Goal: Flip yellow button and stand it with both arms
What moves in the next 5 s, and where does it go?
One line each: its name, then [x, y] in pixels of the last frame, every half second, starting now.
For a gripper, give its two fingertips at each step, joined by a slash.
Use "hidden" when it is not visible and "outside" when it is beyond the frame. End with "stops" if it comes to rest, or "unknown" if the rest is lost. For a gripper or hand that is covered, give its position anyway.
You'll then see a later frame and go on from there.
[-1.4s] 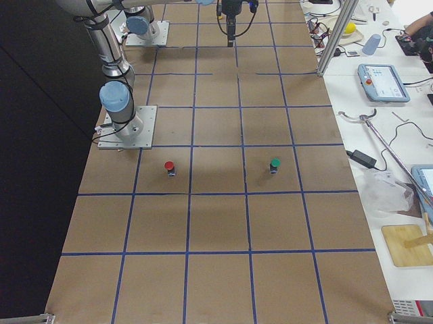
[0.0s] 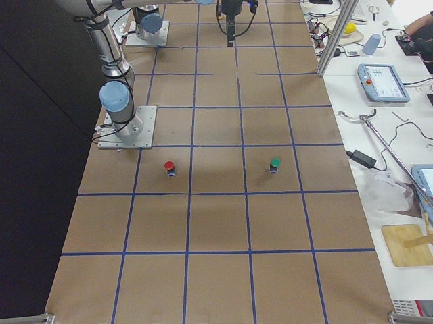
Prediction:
yellow push button: hidden hidden hidden hidden hidden hidden hidden [212, 13] [220, 9] [223, 6] [223, 4]
robot's left gripper: outside outside/[218, 4] [224, 7]/[214, 11] [224, 10]/[215, 13] [223, 11]/[217, 13] [223, 12]/[219, 13] [220, 11]/[216, 10] [215, 12]/[212, 8] [221, 10]/[219, 2] [223, 7]/outside [225, 5]/outside
robot's right gripper: [230, 35]/[230, 47] [230, 35]/[230, 47] [230, 35]/[230, 48] [230, 35]/[230, 48] [230, 35]/[230, 48] [230, 35]/[230, 47] [230, 35]/[230, 47] [230, 35]/[230, 47] [229, 35]/[230, 48] [232, 32]/[230, 46] [233, 17]/[224, 34]

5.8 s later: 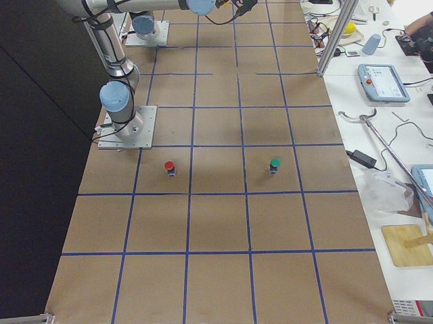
robot's right gripper: outside/[222, 5] outside/[220, 3] outside/[215, 7] outside/[214, 11] outside/[215, 11] outside/[216, 11] outside/[217, 9] outside/[217, 8] outside/[219, 6] stops

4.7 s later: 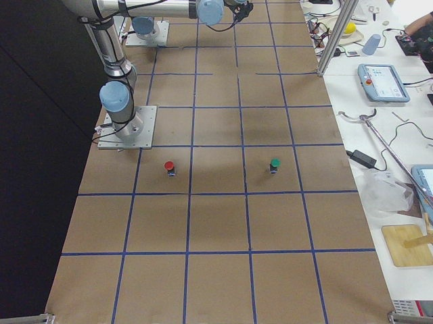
yellow push button: hidden hidden hidden [221, 37] [216, 65] [216, 94] [216, 123] [217, 151] [218, 163] [218, 168] [218, 168]
robot's left gripper: [223, 3]/outside [222, 4]/outside [219, 1]/outside [219, 5]/outside [221, 10]/[220, 3] [223, 6]/[223, 7] outside/[226, 1] outside outside stops
robot's right gripper: outside/[221, 4] [228, 1]/[222, 7] [229, 12]/[223, 18] [223, 37]/[220, 44] [221, 61]/[220, 68] [213, 105]/[209, 112] [215, 136]/[208, 140] [219, 154]/[211, 155] [220, 166]/[212, 167] stops

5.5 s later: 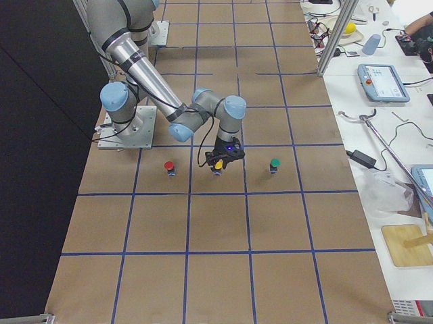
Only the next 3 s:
robot's right gripper: [224, 168]/[211, 170] [225, 155]/[205, 158] [229, 116]/[209, 122] [231, 77]/[218, 89] [228, 61]/[219, 75] [227, 50]/[221, 64] [226, 37]/[224, 51]

